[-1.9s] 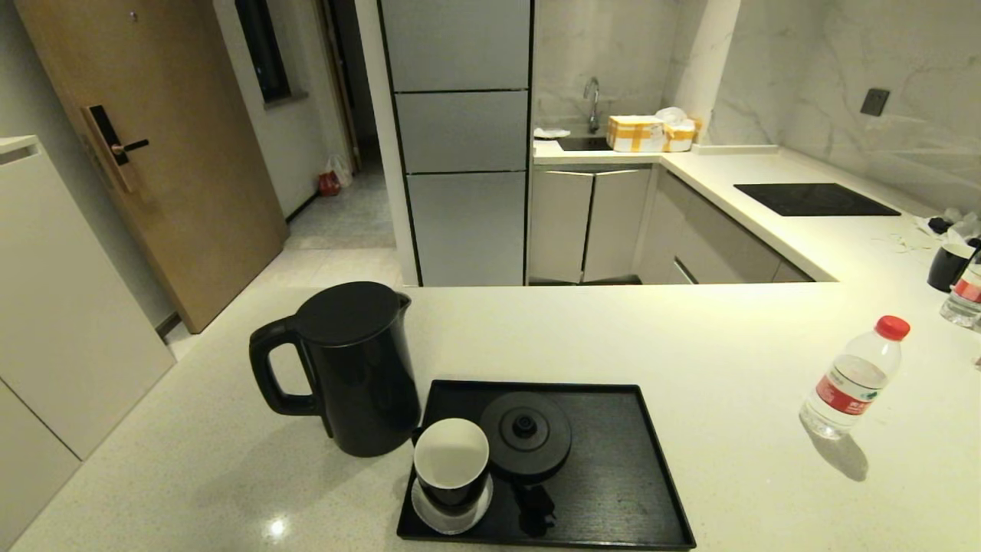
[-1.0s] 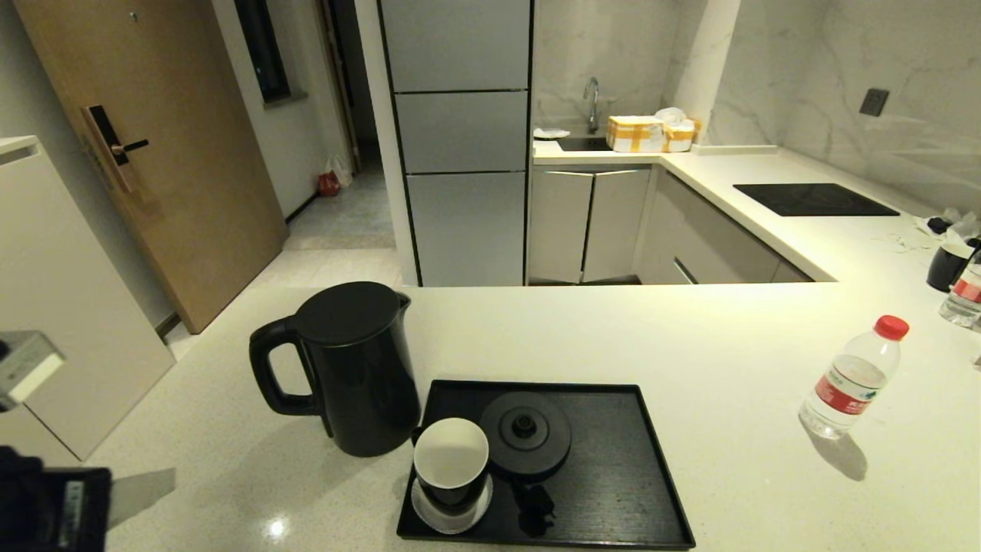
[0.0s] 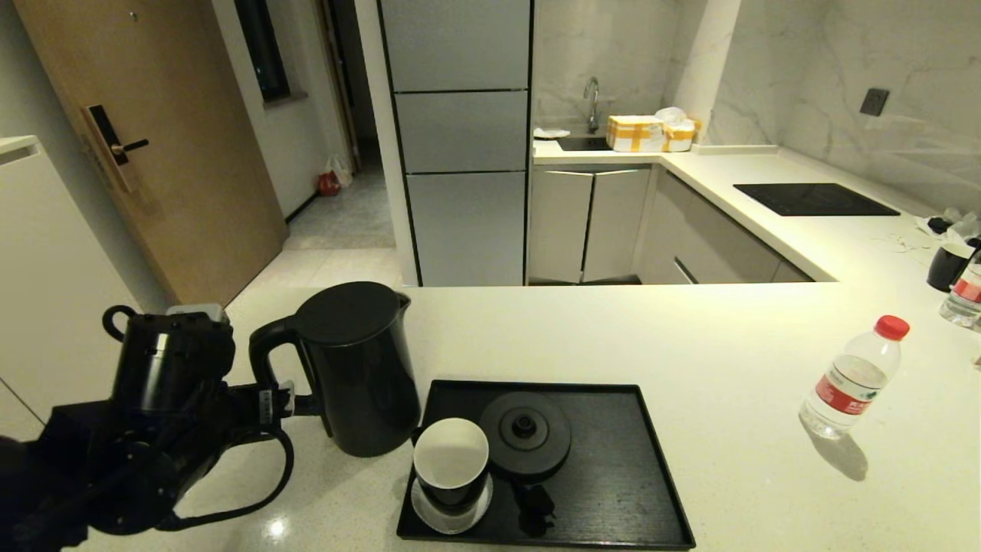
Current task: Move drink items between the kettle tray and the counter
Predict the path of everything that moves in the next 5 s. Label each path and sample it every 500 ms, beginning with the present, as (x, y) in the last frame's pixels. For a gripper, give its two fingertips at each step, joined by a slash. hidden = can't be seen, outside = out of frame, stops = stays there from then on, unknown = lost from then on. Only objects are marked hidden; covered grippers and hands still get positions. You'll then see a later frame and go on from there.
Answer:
robot's left gripper: (196, 398)/(291, 388) (214, 394)/(306, 382) (194, 405)/(290, 393) (190, 396)/(284, 384) (199, 385)/(289, 376) (221, 392)/(304, 386) (220, 383)/(302, 380) (216, 377)/(299, 374) (216, 363)/(297, 361) (216, 347)/(297, 347) (236, 343)/(282, 344)

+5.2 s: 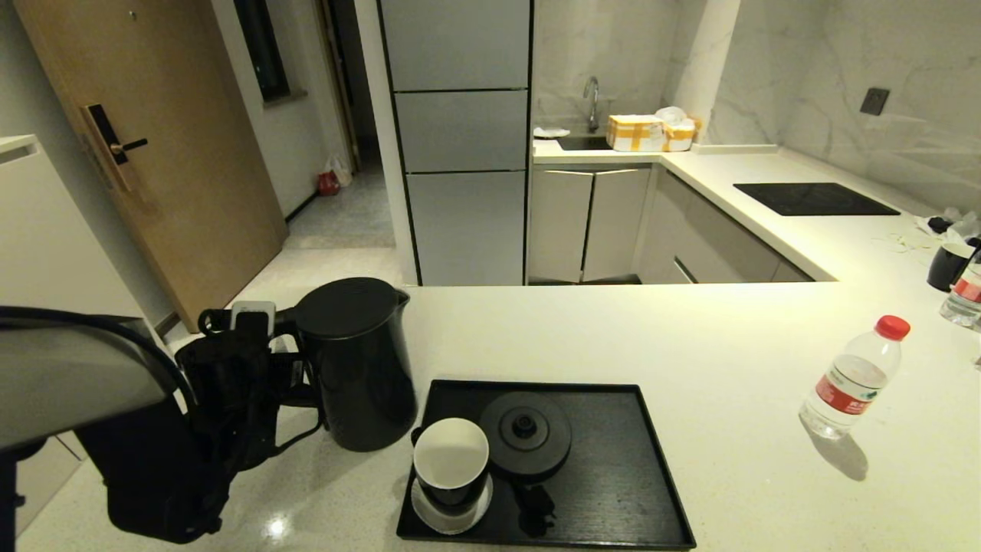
black electric kettle: (348, 362) (343, 354) (340, 346) (347, 331) (355, 316) (385, 271) (440, 264) (478, 285) (510, 311) (525, 338) (530, 360)
robot's left gripper: (242, 342)/(276, 342) (243, 342)/(276, 342) (251, 310)/(270, 310) (249, 292)/(268, 292) (259, 273)/(279, 273) (291, 222)/(310, 223) (351, 208)/(370, 209) (408, 222)/(425, 224) (433, 256)/(449, 258) (453, 282)/(469, 284) (452, 299)/(468, 301)

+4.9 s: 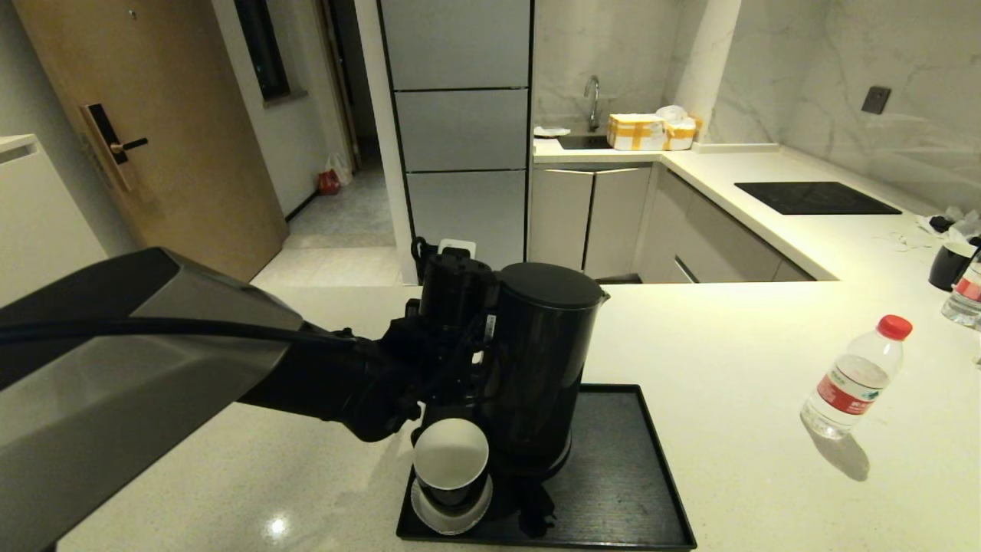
black electric kettle: (530, 359) (528, 362) (528, 365) (531, 368) (533, 371) (527, 368) (528, 367) (529, 373) (537, 377) (549, 379) (551, 376)
robot's left gripper: (452, 297)/(468, 299) (450, 308)/(466, 310) (452, 317)/(468, 319) (454, 326)/(470, 329) (450, 330)/(467, 334) (442, 325)/(459, 329) (444, 319)/(462, 323) (443, 325)/(459, 330) (459, 342)/(476, 347) (469, 347)/(485, 352) (467, 337)/(483, 343)

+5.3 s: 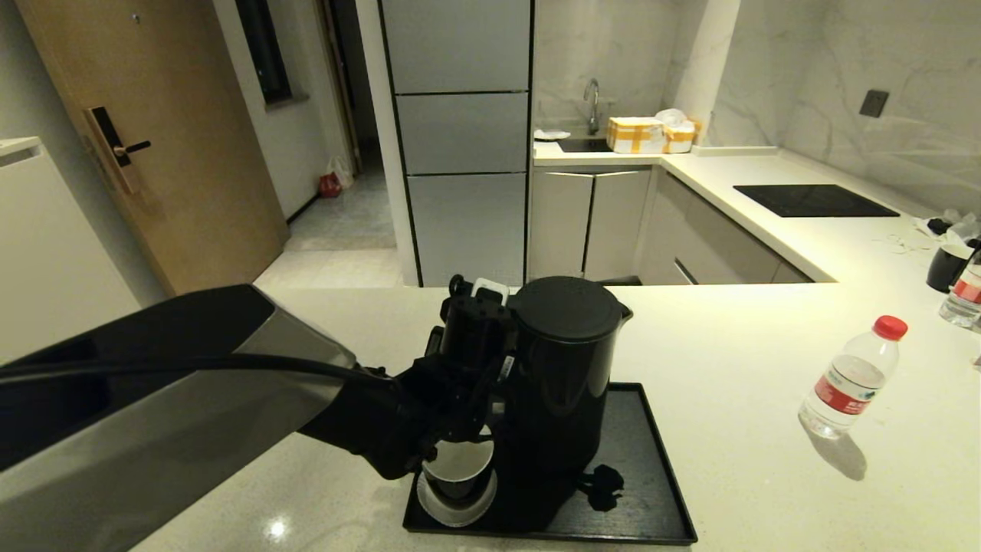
robot's left gripper: (466, 333)/(482, 338) (464, 337)/(480, 342) (464, 341)/(480, 347) (457, 343)/(496, 358) (452, 336)/(506, 356) (450, 336)/(511, 359) (447, 337)/(511, 361) (444, 339)/(510, 364) stops

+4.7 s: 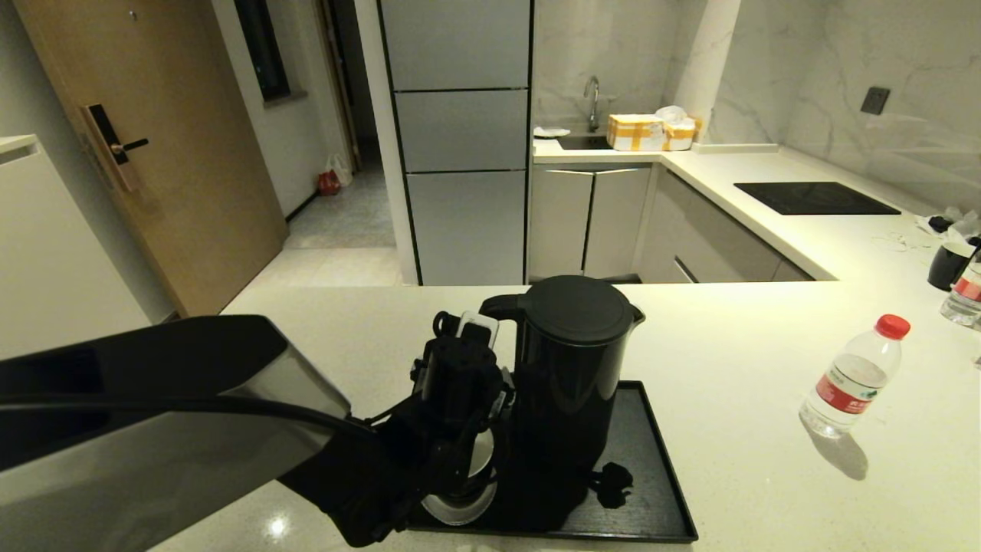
robot's left gripper: (438, 346)/(506, 368) (437, 347)/(505, 368) (442, 350)/(511, 372) (443, 351)/(514, 373) (430, 343)/(506, 367) (391, 334)/(480, 358) (292, 312)/(405, 340) (147, 315)/(248, 331) outside outside outside

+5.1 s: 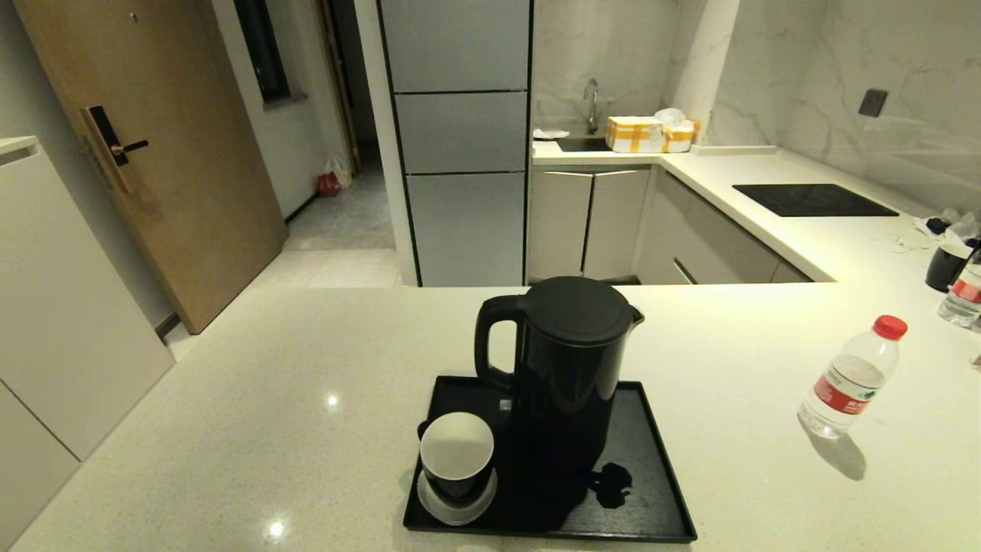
robot's right gripper: outside outside outside outside outside outside outside (857, 428)/(909, 447) (817, 378)/(888, 408) (806, 364)/(882, 394) (815, 344)/(882, 370)

